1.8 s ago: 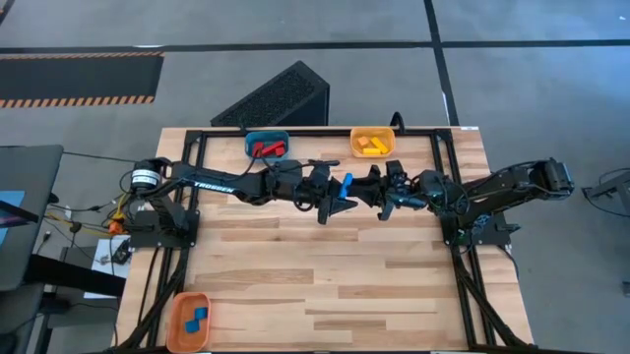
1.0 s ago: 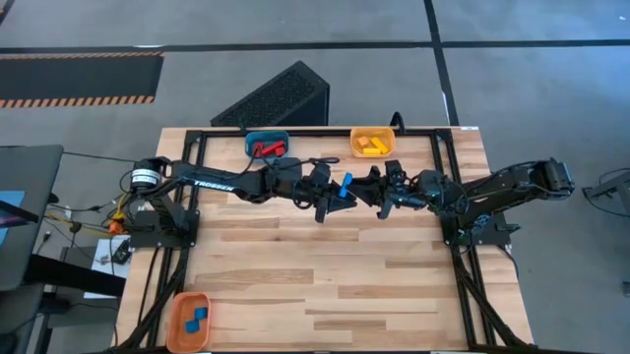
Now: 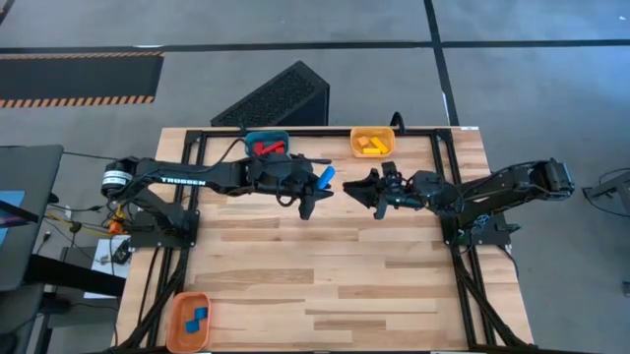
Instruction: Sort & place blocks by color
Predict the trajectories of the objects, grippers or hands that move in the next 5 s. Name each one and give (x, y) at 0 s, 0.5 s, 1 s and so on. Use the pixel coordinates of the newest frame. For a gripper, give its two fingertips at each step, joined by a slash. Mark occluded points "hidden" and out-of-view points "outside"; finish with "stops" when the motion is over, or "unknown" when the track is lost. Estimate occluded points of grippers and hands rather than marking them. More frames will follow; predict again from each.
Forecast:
long blue block: (324, 178) (317, 184) (271, 225) (223, 278) (203, 317) (196, 326) stops
small blue block: (192, 326) (192, 326) (192, 326) (192, 326) (191, 328) (185, 336) stops
robot's left gripper: (330, 188)/(332, 191) (321, 191)/(323, 195) (276, 230)/(277, 234) (222, 286)/(221, 291) (190, 321)/(189, 326) (182, 313)/(180, 324) (184, 311)/(182, 325) (262, 223)/(263, 231) (329, 151)/(329, 151) (326, 154)/(326, 155) (317, 156)/(317, 156)
robot's right gripper: (344, 187)/(343, 182) (342, 200)/(344, 197) (346, 197)/(349, 194) (347, 187)/(351, 186) (347, 193)/(351, 193) (347, 203)/(350, 202) (345, 200)/(348, 200) (347, 175)/(348, 169) (346, 161)/(346, 161) (377, 173)/(377, 173) (378, 163)/(378, 162)

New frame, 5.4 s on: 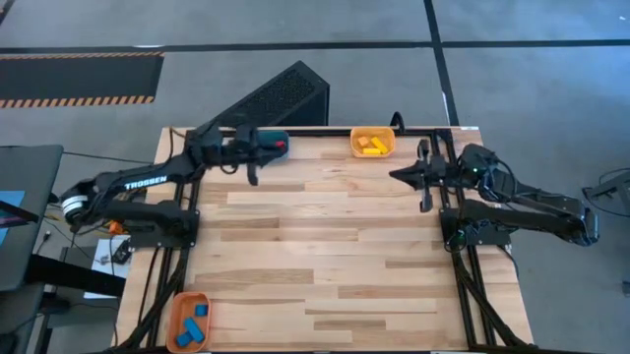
robot's left gripper: (288, 149)/(288, 149) (278, 168)/(278, 168) (258, 167)/(258, 167) (261, 177)/(261, 177) (255, 167)/(255, 167) (255, 171)/(255, 171) (255, 173)/(255, 173) (251, 181)/(251, 181) (247, 194)/(247, 194) stops
robot's right gripper: (389, 175)/(389, 174) (381, 175)/(381, 175) (387, 160)/(387, 160) (385, 162)/(385, 161) (393, 165)/(393, 165) (403, 177)/(403, 177) (404, 199)/(404, 199) (406, 209)/(406, 209) (404, 210)/(404, 210) (401, 217)/(401, 217) (400, 216)/(400, 216)

